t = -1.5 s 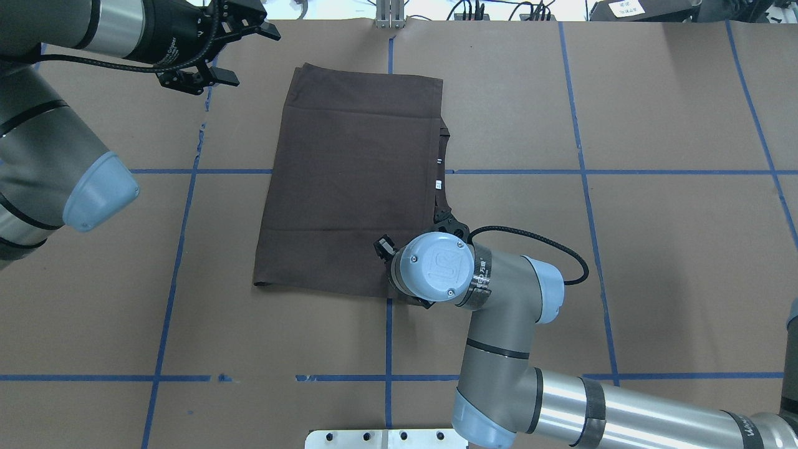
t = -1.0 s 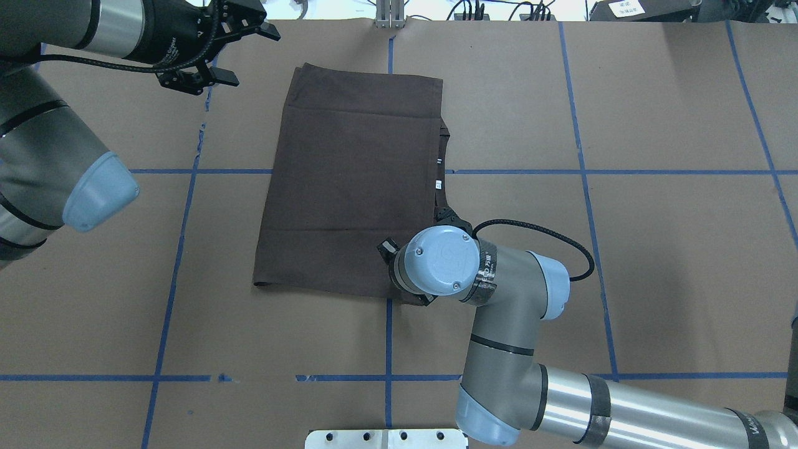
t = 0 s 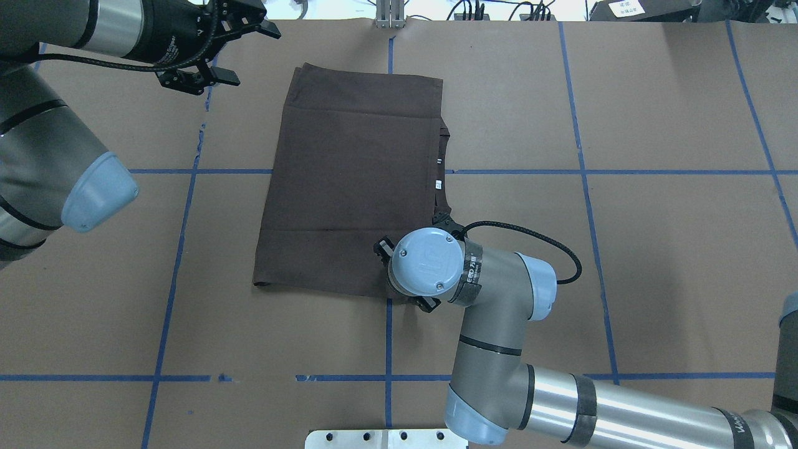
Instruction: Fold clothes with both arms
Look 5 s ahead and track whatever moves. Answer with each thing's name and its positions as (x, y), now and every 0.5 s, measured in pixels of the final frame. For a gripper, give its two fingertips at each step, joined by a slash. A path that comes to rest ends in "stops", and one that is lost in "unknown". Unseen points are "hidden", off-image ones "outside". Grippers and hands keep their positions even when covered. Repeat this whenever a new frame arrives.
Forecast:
dark brown shirt: (353, 183) (352, 183) (352, 182) (356, 189) (365, 201) (374, 214) (379, 221) (379, 221) (379, 221) (384, 233) (388, 260)
robot's left gripper: (239, 77)/(276, 34) (239, 77)/(276, 33) (239, 78)/(277, 34) (233, 93)/(269, 52) (236, 169)/(273, 137) (261, 254)/(298, 228) (273, 288)/(308, 265) (284, 326)/(317, 307) (299, 335)/(311, 329) (309, 340)/(309, 340) (308, 335)/(308, 335)
robot's right gripper: (389, 264)/(413, 293) (387, 268)/(408, 293) (392, 283)/(393, 284) (412, 289)/(413, 290) (433, 305)/(434, 306) (435, 309)/(436, 310) (434, 309)/(435, 310) (435, 308)/(436, 309) (436, 308)/(437, 309) (438, 314)/(438, 315) (456, 310)/(457, 311)

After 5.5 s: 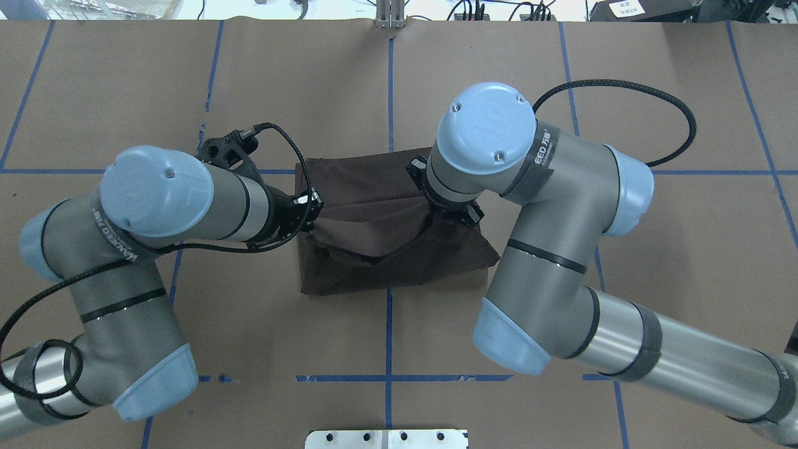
dark brown shirt: (393, 223) (384, 211) (385, 202) (385, 203) (385, 203) (385, 203) (375, 187) (363, 173) stops
robot's left gripper: (309, 226)/(309, 226) (296, 167)/(297, 167) (280, 123)/(297, 113) (268, 111)/(291, 95) (311, 167)/(316, 164) (353, 202)/(353, 202) (347, 170)/(347, 170) (314, 106)/(314, 106) (282, 60)/(282, 60) (221, 35)/(221, 35) (88, 13)/(88, 13)
robot's right gripper: (436, 206)/(436, 207) (418, 165)/(419, 166) (405, 105)/(422, 120) (387, 85)/(422, 116) (393, 127)/(411, 141) (418, 132)/(441, 150) (422, 128)/(458, 158) (423, 129)/(459, 158) (427, 123)/(463, 153) (483, 110)/(522, 136) (620, 85)/(666, 100)

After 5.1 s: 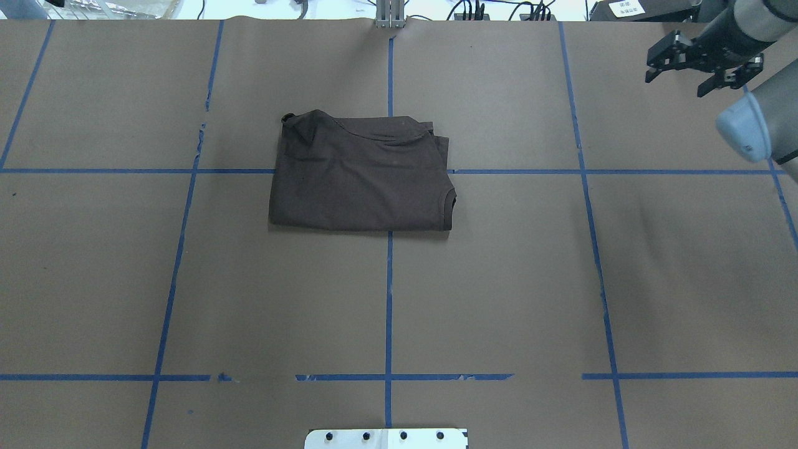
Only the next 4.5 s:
robot's left gripper: (61, 3)/(62, 3) outside outside outside outside outside outside outside outside outside
robot's right gripper: (647, 80)/(695, 93) (748, 77)/outside (774, 89)/outside (777, 98)/outside (781, 106)/outside (783, 109)/outside (797, 103)/outside outside outside outside

